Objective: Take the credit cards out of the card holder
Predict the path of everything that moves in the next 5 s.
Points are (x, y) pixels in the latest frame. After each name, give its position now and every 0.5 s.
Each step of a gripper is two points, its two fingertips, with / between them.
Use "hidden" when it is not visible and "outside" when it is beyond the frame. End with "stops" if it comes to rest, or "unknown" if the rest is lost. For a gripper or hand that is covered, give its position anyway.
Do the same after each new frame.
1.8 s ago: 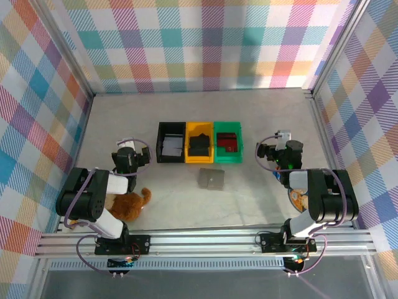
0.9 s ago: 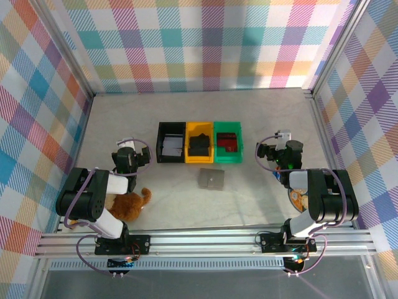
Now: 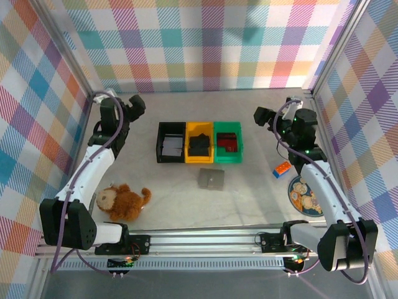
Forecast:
grey card holder: (211, 179) (211, 179) (211, 179) (211, 179) (211, 179) (211, 179) (211, 179) (211, 179) (210, 183) (207, 187) (204, 189)
robot's left gripper: (118, 112)/(137, 100) (133, 135)/(149, 121) (138, 148)/(154, 135) (141, 156)/(158, 144) (140, 160)/(158, 148) (140, 160)/(159, 148) (141, 160)/(159, 149) (143, 162)/(161, 151) (148, 165)/(167, 155) (156, 183)/(176, 174) (162, 193)/(181, 183)
robot's right gripper: (258, 109)/(277, 113) (249, 121)/(268, 126) (230, 145)/(249, 147) (213, 182)/(230, 181) (204, 180)/(217, 180) (206, 180)/(216, 180) (207, 182)/(216, 182) (208, 181)/(215, 181) (211, 184)/(212, 184) (207, 192)/(208, 192) (204, 194)/(205, 193)

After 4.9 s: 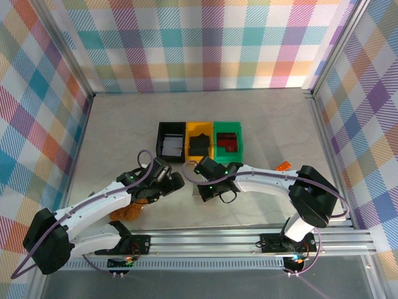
grey card holder: (205, 188) (201, 193) (197, 198) (197, 200) (201, 196) (206, 193) (211, 192) (217, 188) stops
robot's left gripper: (160, 194)/(179, 184) (163, 188)/(182, 178) (157, 186)/(174, 174) (154, 189)/(169, 175) (159, 196)/(176, 183) (169, 197)/(187, 186) (176, 196)/(195, 187) (175, 196)/(194, 187) (173, 195)/(192, 186) (172, 194)/(192, 185) (169, 193)/(188, 183)
robot's right gripper: (203, 193)/(204, 193) (205, 194)/(206, 193) (197, 195)/(197, 194) (192, 188)/(192, 188) (205, 191)/(205, 191) (218, 185)/(219, 185) (232, 189)/(232, 188) (240, 186)/(240, 186) (236, 184)/(245, 183) (238, 173)/(251, 172) (219, 170)/(231, 169)

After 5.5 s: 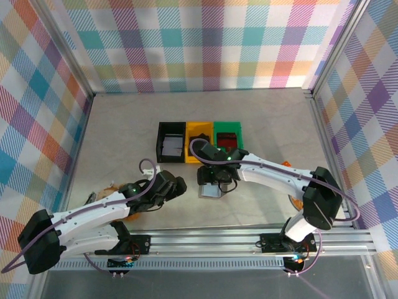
robot's left gripper: (161, 194)/(181, 185) (159, 194)/(179, 184) (157, 197)/(177, 189) (161, 197)/(181, 190) (169, 191)/(190, 185) (173, 189)/(194, 183) (186, 178)/(206, 172) (202, 178)/(218, 170) (206, 183)/(221, 174) (207, 189)/(222, 180) (204, 192)/(220, 183)
robot's right gripper: (203, 180)/(217, 179) (205, 189)/(217, 188) (203, 185)/(216, 184) (218, 187)/(228, 187) (228, 183)/(236, 184) (233, 186)/(237, 186) (235, 184)/(235, 184) stops

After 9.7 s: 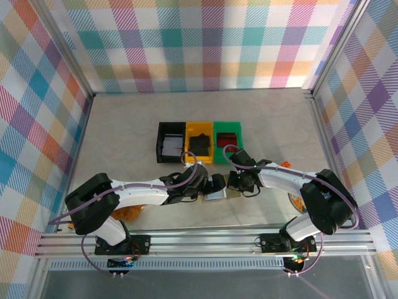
robot's left gripper: (205, 190)/(223, 183) (205, 191)/(223, 185) (206, 190)/(224, 184) (207, 190)/(225, 183) (208, 188)/(226, 182) (210, 188)/(228, 181) (217, 182)/(235, 175) (224, 182)/(242, 176) (228, 180)/(244, 173) (225, 180)/(242, 173) (214, 184)/(233, 179)
robot's right gripper: (232, 187)/(233, 187) (232, 187)/(233, 187) (232, 187)/(233, 187) (232, 187)/(233, 188) (232, 188)/(233, 188) (234, 189)/(234, 189) (234, 190)/(235, 190) (233, 189)/(233, 190) (235, 189)/(236, 190) stops

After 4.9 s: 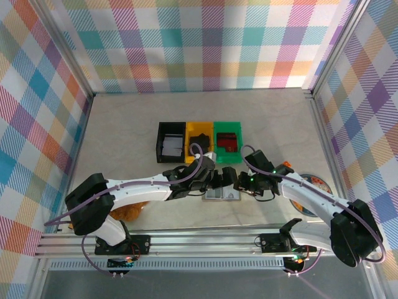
robot's left gripper: (217, 181)/(235, 176) (207, 187)/(227, 183) (204, 188)/(224, 185) (203, 189)/(222, 188) (216, 190)/(229, 188) (220, 189)/(230, 187) (220, 191)/(228, 190) stops

